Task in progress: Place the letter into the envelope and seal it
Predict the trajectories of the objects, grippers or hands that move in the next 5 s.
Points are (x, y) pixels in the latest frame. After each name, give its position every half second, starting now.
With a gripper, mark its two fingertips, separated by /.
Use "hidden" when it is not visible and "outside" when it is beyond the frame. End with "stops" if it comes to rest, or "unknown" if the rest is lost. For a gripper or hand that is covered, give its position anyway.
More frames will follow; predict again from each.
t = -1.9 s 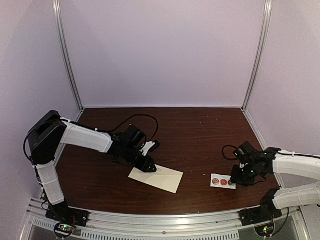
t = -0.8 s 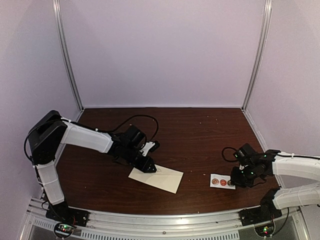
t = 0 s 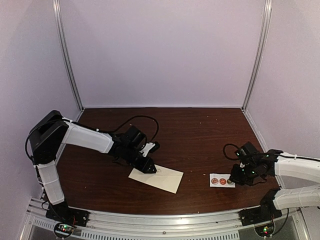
white sticker sheet: (222, 181) (220, 172) (214, 162) (205, 154) (194, 158) (191, 159) (190, 160) (188, 160) (187, 159) (180, 147) (176, 150)
round gold seal sticker: (230, 182) (227, 172) (221, 161) (211, 151) (201, 154) (199, 155) (199, 156) (198, 156) (198, 156) (200, 151) (201, 150)
robot's left gripper: (153, 170)/(156, 172) (153, 171)/(156, 172) (153, 159)/(160, 164) (174, 134)/(180, 141) (194, 150)/(196, 155) (190, 147)/(192, 151) (189, 148)/(191, 152) (192, 151)/(192, 151) (192, 150)/(192, 150) (186, 142)/(186, 142) (173, 141)/(178, 141)
robot's right gripper: (232, 180)/(232, 180) (228, 170)/(228, 170) (225, 156)/(225, 156) (211, 150)/(211, 150) (202, 153)/(202, 153) (201, 154)/(201, 154) (200, 155)/(200, 155) (200, 155)/(200, 155) (200, 155)/(200, 155) (202, 151)/(202, 151) (203, 149)/(203, 149)

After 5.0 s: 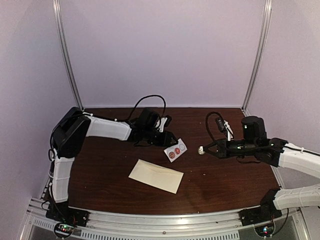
round gold seal sticker: (201, 151) (196, 155) (182, 159) (168, 166) (160, 170) (157, 173) stops
robot's left gripper: (170, 142)/(177, 142) (154, 146)/(158, 147) (157, 160)/(157, 160) (155, 169)/(155, 169) (154, 172)/(154, 172) (154, 172)/(154, 172) (154, 172)/(154, 172) (154, 172)/(154, 172) (152, 170)/(152, 170) (153, 165)/(153, 165) (155, 175)/(155, 175)
robot's right gripper: (203, 149)/(203, 149) (199, 153)/(199, 153) (183, 159)/(183, 159) (169, 165)/(169, 165) (160, 169)/(160, 169) (159, 172)/(159, 172) stops

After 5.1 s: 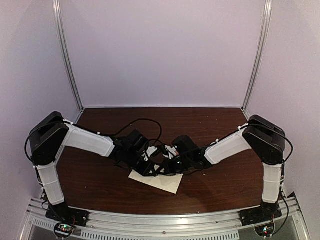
robot's right gripper: (157, 173)/(157, 173) (157, 173)/(157, 173) (159, 169)/(162, 169) (157, 169)/(157, 169) (157, 173)/(157, 173) (158, 173)/(158, 173) (158, 173)/(158, 173) (158, 173)/(158, 173) (162, 174)/(162, 174) (164, 174)/(164, 174) (157, 174)/(157, 174)

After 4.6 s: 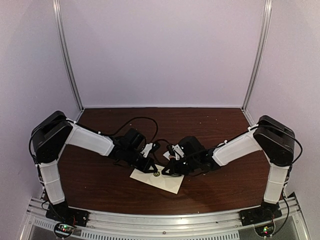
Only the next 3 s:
robot's left gripper: (156, 171)/(156, 171) (156, 171)/(156, 171) (156, 171)/(156, 171) (148, 163)/(150, 164) (125, 125)/(139, 127) (61, 133)/(75, 126) (59, 137)/(73, 132)
robot's right gripper: (162, 173)/(162, 173) (157, 174)/(157, 174) (160, 175)/(160, 175) (166, 173)/(168, 173) (174, 141)/(188, 140) (238, 121)/(252, 126) (252, 125)/(267, 130)

